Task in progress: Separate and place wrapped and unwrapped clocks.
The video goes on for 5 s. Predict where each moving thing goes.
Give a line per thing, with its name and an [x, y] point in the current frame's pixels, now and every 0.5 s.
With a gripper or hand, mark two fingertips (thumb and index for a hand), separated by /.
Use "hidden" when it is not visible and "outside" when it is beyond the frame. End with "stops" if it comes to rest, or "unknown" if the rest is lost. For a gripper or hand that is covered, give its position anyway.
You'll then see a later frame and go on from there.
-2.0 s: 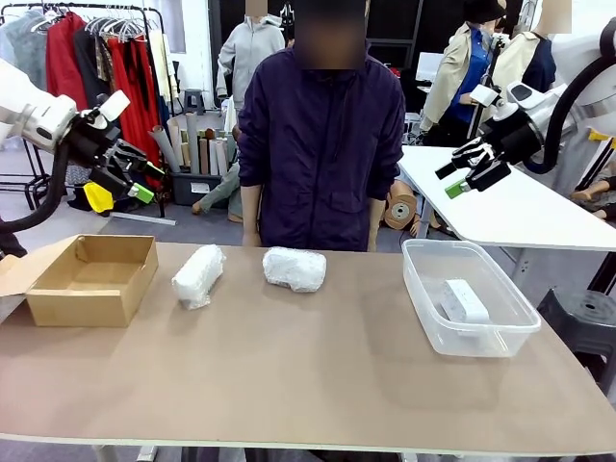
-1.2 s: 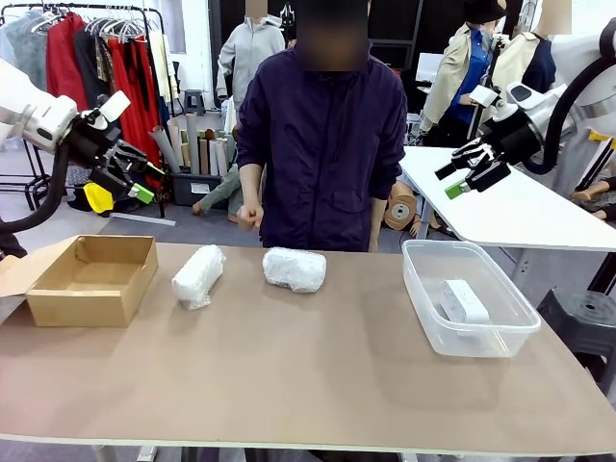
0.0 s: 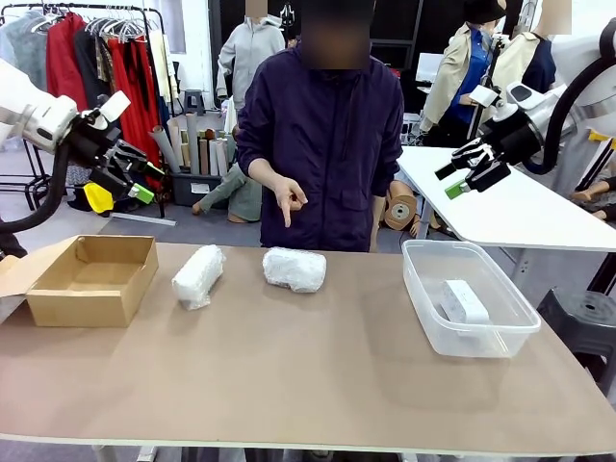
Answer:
robot's left gripper: [151, 199]/[162, 178] [151, 199]/[162, 178] [151, 199]/[162, 178] [158, 205]/[176, 183] [190, 212]/[206, 191] [219, 215]/[231, 195] [215, 215]/[227, 194] [239, 227]/[250, 207] [262, 235]/[273, 215] [271, 247]/[282, 229] [272, 248]/[282, 229]

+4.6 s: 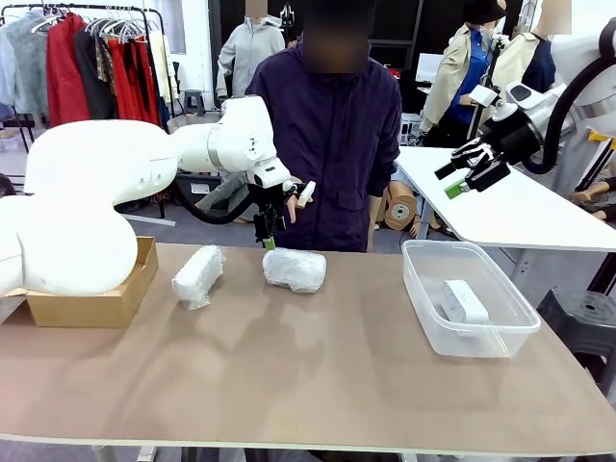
bubble-wrapped white clock: [295, 269] [295, 269] [295, 269] [295, 269] [295, 269] [297, 267] [295, 242] [283, 234] [277, 220] [278, 223] [277, 209]
hand on the left: [311, 200]/[293, 222] [314, 199]/[296, 221] [316, 198]/[300, 221] [303, 203]/[287, 224] [287, 210]/[271, 229] [251, 242]/[242, 250] [259, 253]/[252, 264] stops
robot's left gripper: [272, 248]/[283, 230] [272, 246]/[282, 227] [282, 253]/[291, 233] [283, 267]/[292, 247] [283, 276]/[292, 261] [287, 270]/[293, 260] [284, 249]/[290, 239] [271, 239]/[278, 229] [264, 227]/[270, 214] [265, 231]/[271, 217] [265, 222]/[270, 209]

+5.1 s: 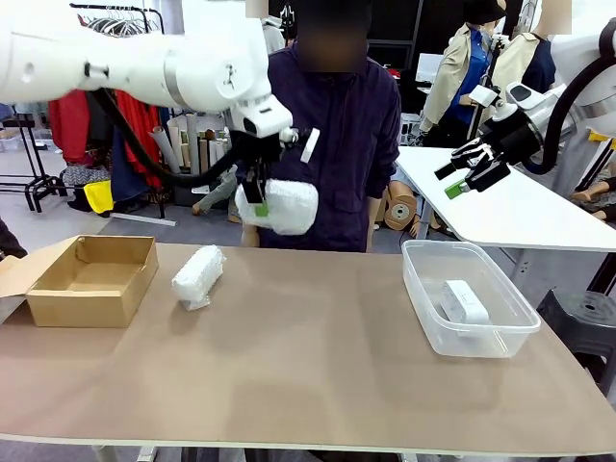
bubble-wrapped white clock: [276, 206] [276, 159] [274, 157] [274, 157] [207, 136] [144, 122] [95, 138] [85, 146] [67, 167] [63, 198] [63, 221]
hand on the left: [258, 256]/[251, 267] [259, 256]/[252, 267] [259, 256]/[252, 267] [260, 255]/[253, 266] [260, 255]/[253, 266] [260, 255]/[253, 266] [261, 255]/[254, 266] [262, 255]/[255, 266] [261, 255]/[254, 266] [255, 254]/[248, 264] [244, 253]/[237, 264]
hand on the right: [365, 262]/[368, 272] [365, 262]/[368, 272] [365, 262]/[368, 272] [366, 262]/[369, 272] [366, 262]/[369, 272] [366, 262]/[369, 272] [366, 262]/[369, 272] [366, 262]/[368, 272] [365, 262]/[368, 272] [359, 260]/[362, 271] [349, 259]/[352, 270]
robot's left gripper: [264, 213]/[269, 200] [266, 171]/[266, 157] [264, 166]/[262, 152] [264, 167]/[262, 152] [241, 158]/[232, 145] [143, 137]/[119, 126] [98, 150]/[69, 142] [99, 152]/[71, 144] [82, 169]/[51, 164] [75, 207]/[48, 205] [70, 228]/[44, 224]

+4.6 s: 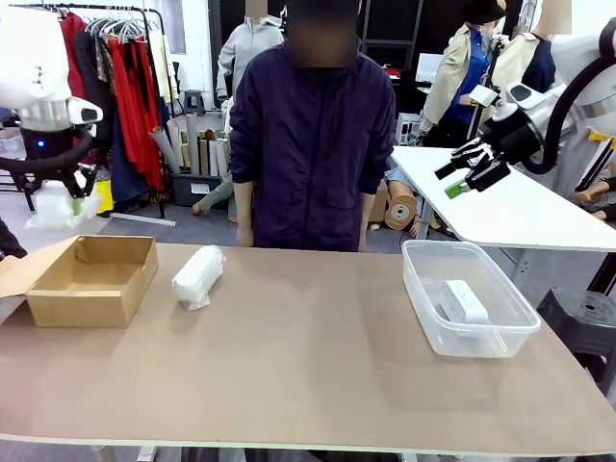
bubble-wrapped white clock: [63, 205] [64, 225] [68, 229] [76, 247] [68, 269] [74, 272] [77, 273] stops
hand on the left: [253, 253]/[246, 264] [242, 253]/[235, 264] [237, 254]/[230, 265] [235, 255]/[228, 266] [234, 256]/[227, 267] [233, 257]/[227, 267] [233, 257]/[227, 268] [234, 257]/[228, 268] [237, 257]/[231, 267] [244, 255]/[238, 266] [251, 254]/[245, 265]
hand on the right: [357, 260]/[360, 270] [346, 259]/[349, 269] [342, 259]/[345, 269] [340, 260]/[343, 271] [339, 261]/[342, 271] [339, 261]/[342, 271] [339, 261]/[342, 271] [340, 261]/[343, 271] [343, 261]/[346, 271] [350, 260]/[353, 271] [357, 260]/[360, 271]
robot's left gripper: [74, 213]/[47, 211] [72, 232]/[47, 228] [77, 235]/[52, 232] [83, 256]/[58, 254] [76, 274]/[52, 273] [80, 282]/[56, 281] [88, 278]/[58, 276] [102, 262]/[60, 259] [104, 248]/[62, 244] [105, 252]/[63, 247] [98, 259]/[56, 251]

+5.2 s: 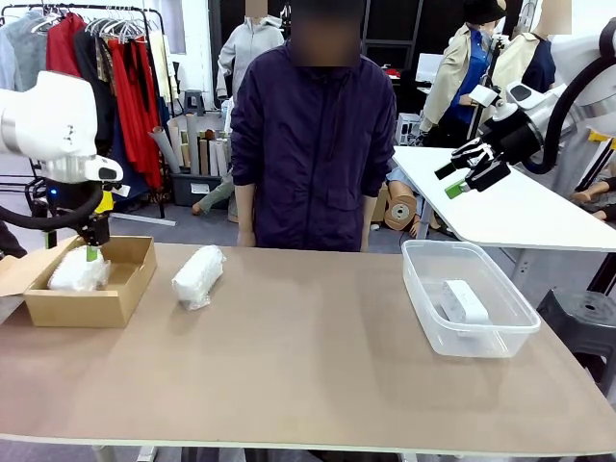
hand on the left: [254, 254]/[247, 265] [257, 254]/[250, 265] [260, 254]/[253, 265] [261, 254]/[254, 265] [261, 254]/[254, 265] [261, 254]/[254, 265] [263, 254]/[254, 265] [262, 249]/[252, 258] [250, 221]/[238, 223] [243, 202]/[226, 201] [254, 213]/[226, 226]
robot's left gripper: [89, 260]/[52, 248] [86, 226]/[73, 207] [85, 198]/[101, 182] [87, 176]/[108, 158] [92, 159]/[112, 146] [89, 172]/[106, 159] [104, 183]/[117, 166] stops

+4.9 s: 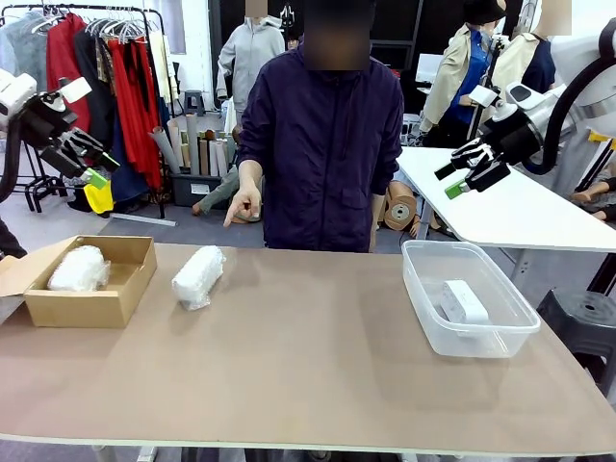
robot's left gripper: [103, 185]/[116, 169] [103, 185]/[116, 169] [103, 185]/[116, 169] [103, 185]/[116, 169] [126, 201]/[130, 184] [159, 229]/[148, 209] [162, 245]/[144, 223] [162, 244]/[143, 222] [165, 243]/[136, 225] [182, 251]/[148, 238] [190, 260]/[155, 251]

